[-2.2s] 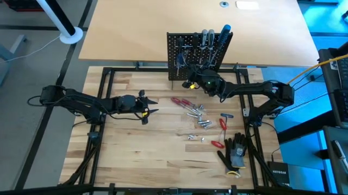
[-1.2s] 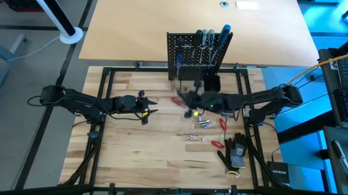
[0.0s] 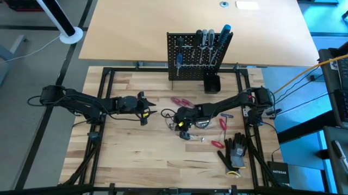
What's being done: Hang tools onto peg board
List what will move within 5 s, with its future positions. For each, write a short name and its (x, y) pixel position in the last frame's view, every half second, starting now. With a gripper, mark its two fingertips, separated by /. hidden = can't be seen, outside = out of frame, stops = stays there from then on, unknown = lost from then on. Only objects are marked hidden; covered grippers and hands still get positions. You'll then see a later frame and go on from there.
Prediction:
red-handled screwdriver: (182, 105) (182, 105) (182, 105) (182, 105) (182, 104) (182, 100) (186, 90) (189, 80) (184, 71) (184, 67) (186, 64)
robot's right gripper: (175, 130)/(176, 128) (181, 129)/(182, 124) (188, 113)/(191, 107) (188, 112)/(190, 108) (189, 111)/(190, 109) (189, 106)/(189, 106) (191, 100)/(192, 99) (189, 89)/(190, 89) (181, 79)/(182, 79) (183, 76)/(183, 76) (185, 72)/(186, 72)

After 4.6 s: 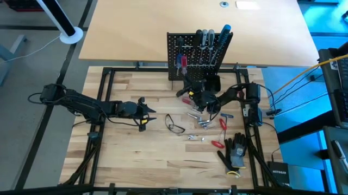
robot's right gripper: (184, 75)/(184, 75) (185, 72)/(185, 72) (185, 71)/(186, 71) (184, 69)/(185, 69) (186, 69)/(187, 68) (186, 70)/(188, 69) (185, 71)/(190, 69) (185, 70)/(190, 68) (182, 78)/(188, 75) (182, 97)/(186, 93) (200, 116)/(203, 111)

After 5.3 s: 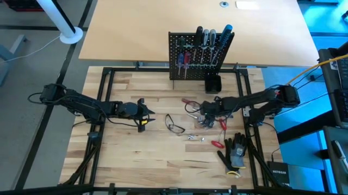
red-handled screwdriver: (191, 105) (191, 105) (191, 105) (193, 101) (194, 89) (199, 76) (202, 72) (196, 68) (195, 68) stops
robot's right gripper: (208, 115)/(210, 110) (205, 111)/(208, 107) (206, 111)/(206, 110) (206, 109)/(206, 109) (207, 103)/(207, 103) (205, 87)/(205, 87) (199, 86)/(199, 86) (191, 80)/(192, 80) (191, 82)/(191, 82) (191, 80)/(191, 80) (191, 77)/(192, 77)

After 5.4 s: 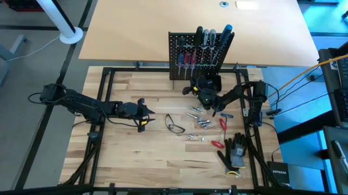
robot's right gripper: (191, 76)/(191, 76) (192, 76)/(194, 76) (189, 78)/(194, 77) (187, 84)/(192, 82) (187, 112)/(190, 107) (202, 124)/(204, 119) (218, 127)/(222, 124) (224, 127)/(228, 124) (223, 128)/(227, 125) (220, 131)/(223, 128) (217, 131)/(221, 128)

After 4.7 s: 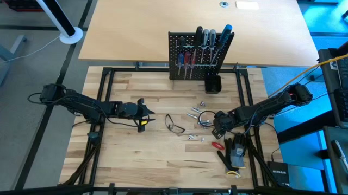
red T-handle hex key: hidden (216, 128) (213, 127) (209, 120) (198, 112) (184, 107) (182, 107) (182, 107) (183, 109) (182, 112) (174, 114)
small metal socket: (202, 104) (202, 104) (202, 104) (202, 104) (202, 104) hidden hidden hidden (199, 102) (197, 101) (195, 100)
robot's left gripper: (155, 113)/(155, 119) (155, 113)/(155, 119) (155, 113)/(155, 119) (156, 113)/(156, 118) (162, 108)/(163, 113) (166, 106)/(167, 111) (173, 114)/(174, 118) (173, 114)/(174, 118) (173, 116)/(173, 116) (172, 115)/(172, 115) (167, 120)/(167, 120)
robot's right gripper: (218, 132)/(222, 129) (216, 131)/(220, 128) (217, 128)/(219, 126) (218, 124)/(220, 122) (198, 113)/(200, 111) (184, 107)/(186, 104) (183, 107)/(185, 104) (183, 107)/(185, 105) (183, 107)/(185, 104) (187, 112)/(191, 106) (190, 117)/(193, 110)

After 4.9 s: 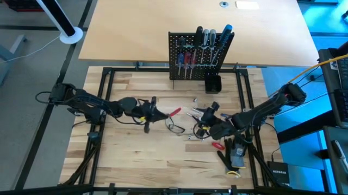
red T-handle hex key: (175, 113) (172, 119) (170, 120) (170, 118) (170, 119) (170, 119) (171, 120) (170, 119) (171, 117) (172, 116) (173, 115)
small metal socket: (195, 100) (194, 99) (191, 98) (188, 96) (185, 95) (182, 94) (179, 93) (176, 91) (174, 91) stops
robot's left gripper: (168, 118)/(168, 118) (166, 123)/(166, 123) (166, 124)/(166, 124) (166, 124)/(166, 124) (166, 124)/(166, 124) (166, 124)/(166, 124) (166, 125)/(166, 125) (166, 125)/(166, 125) (168, 120)/(167, 122) (167, 119)/(165, 122) (166, 118)/(166, 119)
robot's right gripper: (193, 115)/(196, 109) (181, 121)/(182, 113) (168, 123)/(170, 115) (162, 123)/(163, 118) (163, 123)/(163, 120) (163, 122)/(163, 119) (163, 123)/(163, 118) (163, 122)/(163, 122) (164, 119)/(164, 119) (168, 116)/(168, 116) (169, 116)/(169, 116)

